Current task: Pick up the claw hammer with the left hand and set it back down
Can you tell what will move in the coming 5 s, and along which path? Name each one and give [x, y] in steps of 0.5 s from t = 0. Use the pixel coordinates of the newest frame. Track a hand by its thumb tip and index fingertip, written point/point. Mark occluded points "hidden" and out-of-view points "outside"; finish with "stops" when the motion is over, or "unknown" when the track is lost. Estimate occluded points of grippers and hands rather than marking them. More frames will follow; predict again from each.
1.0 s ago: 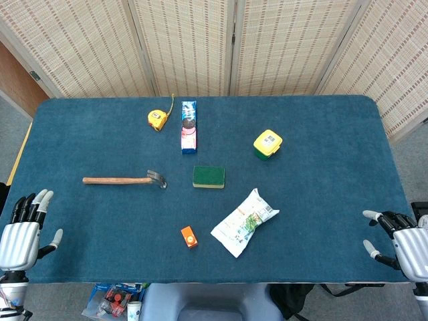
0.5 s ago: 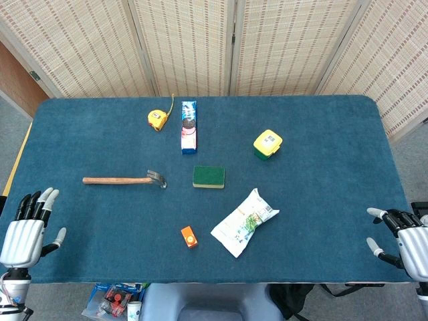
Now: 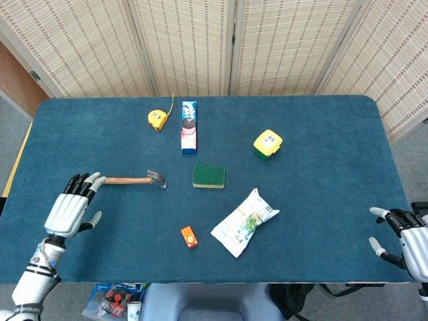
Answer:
claw hammer with wooden handle: [126, 180] [126, 180] [126, 180] [126, 180] [126, 180] [129, 179] [137, 176] [159, 171] [164, 167] stops
left robot hand: [100, 213]/[104, 178] [122, 199]/[130, 171] [130, 195]/[136, 170] [134, 192]/[139, 170] [136, 188]/[139, 172] [140, 184]/[143, 171] [148, 178]/[150, 167] [167, 175]/[172, 165] [175, 173]/[181, 163] stops
right robot hand: [371, 239]/[371, 209] [374, 240]/[375, 211] [376, 241]/[377, 211] [378, 241]/[379, 212] [379, 242]/[380, 213] [380, 243]/[382, 213] [380, 243]/[382, 213] [379, 243]/[380, 213] [380, 243]/[380, 214] [381, 244]/[383, 214] [382, 243]/[384, 214]

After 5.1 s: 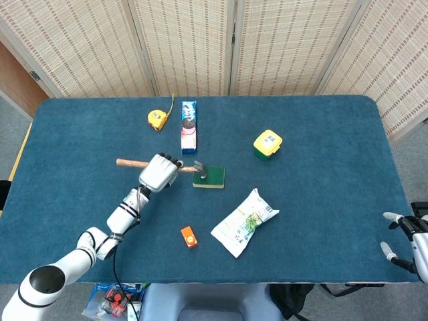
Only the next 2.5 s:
claw hammer with wooden handle: [163, 167] [161, 166] [159, 163] [133, 164] [126, 179] [130, 193]
left robot hand: [177, 173]/[181, 164] [175, 171]/[180, 163] [172, 169]/[177, 159] [146, 168]/[150, 158] [135, 175]/[139, 155] [132, 179]/[136, 144]

